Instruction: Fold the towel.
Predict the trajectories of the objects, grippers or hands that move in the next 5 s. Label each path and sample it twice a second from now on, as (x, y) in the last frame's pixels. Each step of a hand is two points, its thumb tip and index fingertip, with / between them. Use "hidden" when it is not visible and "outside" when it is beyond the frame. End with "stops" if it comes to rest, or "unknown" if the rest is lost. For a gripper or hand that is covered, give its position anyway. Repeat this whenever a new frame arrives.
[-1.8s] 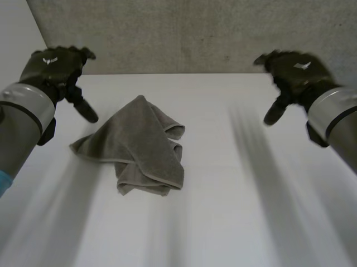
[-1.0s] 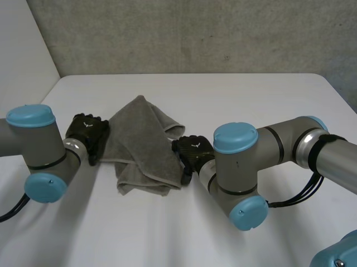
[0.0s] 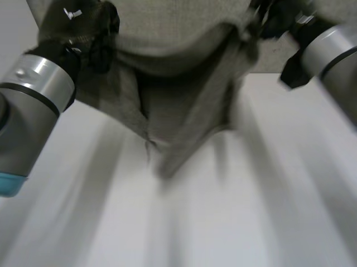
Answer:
grey towel: (170, 89) (194, 148) (204, 171) (204, 171) (187, 123) (192, 153) (179, 53) (179, 88) (179, 123) (181, 145) (186, 148)
left hand: (103, 68)/(113, 43) (122, 138)/(130, 115) (128, 169)/(136, 146) (127, 174)/(136, 151) (89, 98)/(99, 72) (101, 140)/(114, 117) outside outside outside (89, 166)/(105, 138) (83, 137)/(98, 111)
right hand: (258, 37)/(252, 19) (251, 106)/(237, 68) (259, 139)/(237, 96) (235, 135)/(223, 116) (293, 27)/(283, 7) (285, 109)/(265, 88) outside outside outside (280, 154)/(264, 130) (289, 125)/(272, 102)

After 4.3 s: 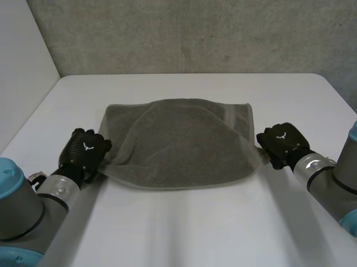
grey towel: (180, 144) (184, 147) (189, 150) (192, 105) (186, 75) (186, 124) (193, 138) (194, 141) (192, 134) (192, 135) (197, 137)
left hand: (91, 177)/(108, 149) (85, 148)/(101, 122) (80, 120)/(95, 94) (75, 97)/(89, 72) (96, 140)/(108, 113) (86, 150)/(101, 120) (81, 162)/(101, 130) (91, 152)/(110, 118) (105, 129)/(119, 92) (95, 147)/(112, 101) (98, 155)/(112, 106)
right hand: (276, 166)/(261, 141) (285, 137)/(269, 113) (294, 108)/(277, 85) (301, 85)/(283, 62) (271, 137)/(256, 114) (297, 137)/(279, 112) (323, 137)/(300, 113) (315, 131)/(295, 103) (291, 120)/(278, 84) (299, 151)/(281, 111) (312, 146)/(299, 117)

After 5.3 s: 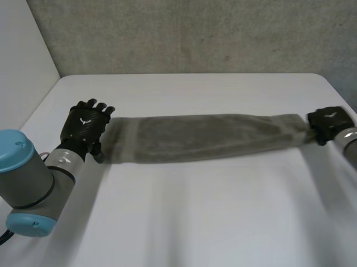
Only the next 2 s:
grey towel: (200, 138) (237, 141) (211, 145) (213, 143) (190, 144)
left hand: (100, 159)/(112, 110) (101, 162)/(113, 111) (105, 162)/(118, 111) (136, 159)/(154, 103) (120, 120)/(131, 58)
right hand: (320, 142)/(310, 120) (310, 97)/(297, 69) (224, 140)/(200, 101) (277, 162)/(264, 139) (166, 157)/(143, 135)

